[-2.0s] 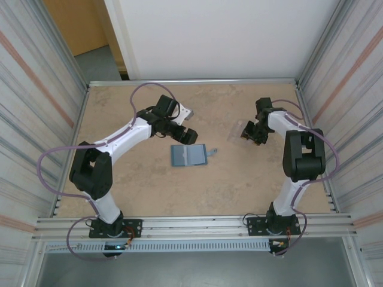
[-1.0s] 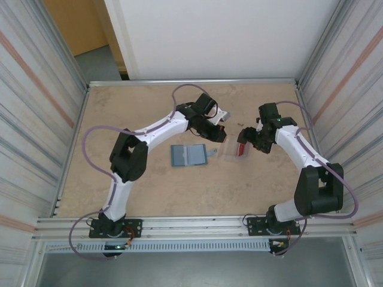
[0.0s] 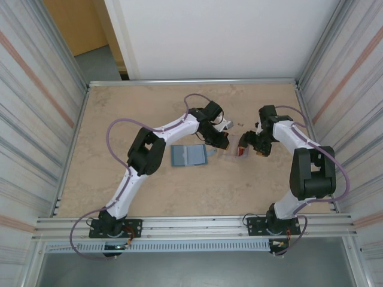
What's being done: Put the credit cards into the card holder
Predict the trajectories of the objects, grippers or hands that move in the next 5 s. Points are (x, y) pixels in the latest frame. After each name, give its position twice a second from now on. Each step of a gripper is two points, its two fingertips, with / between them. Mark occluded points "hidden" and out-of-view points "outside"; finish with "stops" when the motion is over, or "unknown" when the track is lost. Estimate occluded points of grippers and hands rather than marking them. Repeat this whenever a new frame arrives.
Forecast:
red credit card: (241, 149) (243, 149) (244, 148) (247, 147) (247, 147) (248, 146) (248, 146) (248, 146) (246, 143) (243, 136) (239, 130)
robot's left gripper: (227, 149)/(227, 150) (227, 149)/(228, 149) (228, 149)/(228, 149) (228, 149)/(228, 149) (228, 149)/(228, 149) (228, 149)/(228, 149) (227, 149)/(228, 149) (228, 149)/(228, 149) (228, 149)/(228, 149) (228, 149)/(228, 149) (220, 141)/(225, 142)
robot's right gripper: (242, 147)/(256, 153) (245, 145)/(258, 151) (247, 146)/(253, 149) (250, 146)/(253, 147) (249, 146)/(253, 148) (257, 137)/(263, 143) (252, 143)/(256, 150) (252, 145)/(254, 150) (252, 147)/(253, 150) (252, 146)/(252, 146) (248, 134)/(248, 134)

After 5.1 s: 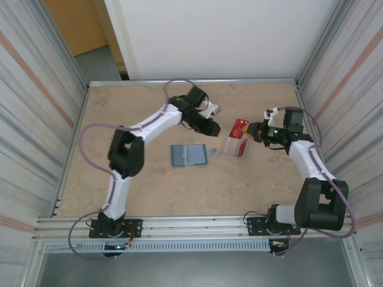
red credit card: (239, 129) (211, 138) (199, 149) (194, 153) (191, 152) (188, 150) (188, 151) stops
robot's left gripper: (214, 134)/(219, 135) (171, 141)/(172, 142) (182, 155)/(182, 155) (178, 154)/(178, 154) (176, 151)/(177, 151) (173, 150)/(173, 150) stops
robot's right gripper: (243, 130)/(243, 130) (210, 142)/(210, 142) (203, 146)/(203, 146) (196, 150)/(196, 150) (194, 151)/(195, 151) (191, 149)/(191, 149) (191, 149)/(191, 149) (191, 150)/(191, 150) (190, 150)/(190, 150) stops

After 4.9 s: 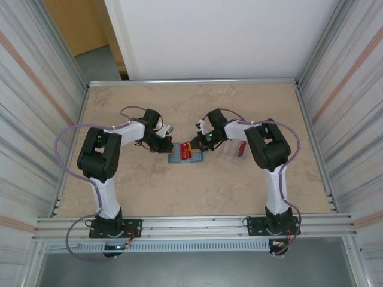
red credit card: (186, 151) (184, 152) (184, 152) (184, 153) (183, 153) (183, 153) (180, 153) stops
robot's right gripper: (189, 150)/(189, 150) (187, 151)/(188, 151) (187, 152)/(190, 153) (185, 151)/(188, 151) (184, 152)/(187, 152) (187, 153)/(192, 153) (181, 154)/(186, 154) (178, 156)/(183, 156) (184, 157)/(189, 157) (193, 155)/(198, 156) (189, 156)/(194, 157)

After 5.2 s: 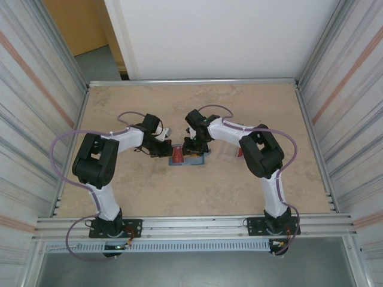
robot's left gripper: (173, 155)/(173, 155) (173, 155)/(173, 155) (173, 155)/(173, 155) (173, 155)/(173, 155) (173, 155)/(173, 155) (175, 145)/(175, 145) (182, 143)/(182, 143) (180, 146)/(180, 146) (180, 145)/(180, 145) (166, 125)/(167, 124) (175, 140)/(175, 140)
robot's right gripper: (185, 156)/(190, 156) (180, 153)/(185, 154) (194, 150)/(200, 151) (190, 157)/(195, 157) (178, 155)/(183, 155) (178, 155)/(183, 156) (176, 156)/(181, 157) (177, 153)/(182, 154) (181, 154)/(186, 155) (171, 156)/(176, 156) (184, 150)/(188, 151)

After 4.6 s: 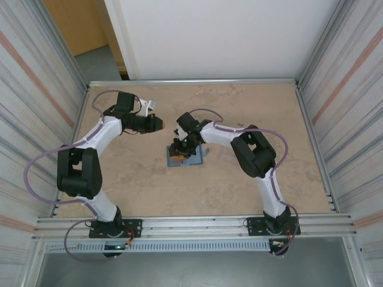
robot's left gripper: (164, 127)/(165, 127) (179, 142)/(179, 142) (217, 139)/(217, 139) (229, 145)/(229, 145) (229, 151)/(229, 151) stops
robot's right gripper: (171, 157)/(176, 157) (195, 143)/(201, 144) (240, 141)/(250, 144) (246, 141)/(261, 146) (242, 144)/(256, 149) (241, 148)/(254, 152) (242, 149)/(255, 153) (244, 148)/(256, 152) (245, 147)/(254, 150) (246, 147)/(251, 148) (248, 147)/(249, 147)

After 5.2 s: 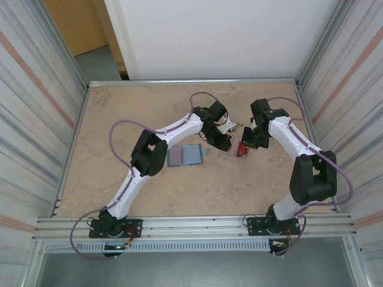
red credit card: (242, 149) (241, 148) (226, 136) (211, 123) (195, 114) (182, 116) (180, 116) (186, 123) (198, 138) (197, 145) (193, 150)
robot's left gripper: (228, 152)/(229, 152) (228, 152)/(229, 152) (218, 144)/(221, 145) (178, 119)/(185, 117) (173, 115)/(175, 114) (177, 118)/(177, 119) (178, 120)/(178, 120) (179, 121)/(179, 122) (166, 139)/(167, 139) (173, 158)/(173, 158) (172, 157)/(172, 157)
robot's right gripper: (247, 146)/(247, 146) (244, 144)/(244, 144) (245, 134)/(245, 134) (221, 120)/(221, 120) (200, 115)/(200, 115) (188, 116)/(188, 116) (185, 115)/(186, 116) (184, 117)/(184, 117) (200, 134)/(200, 134) (202, 150)/(202, 150) (195, 151)/(195, 151)

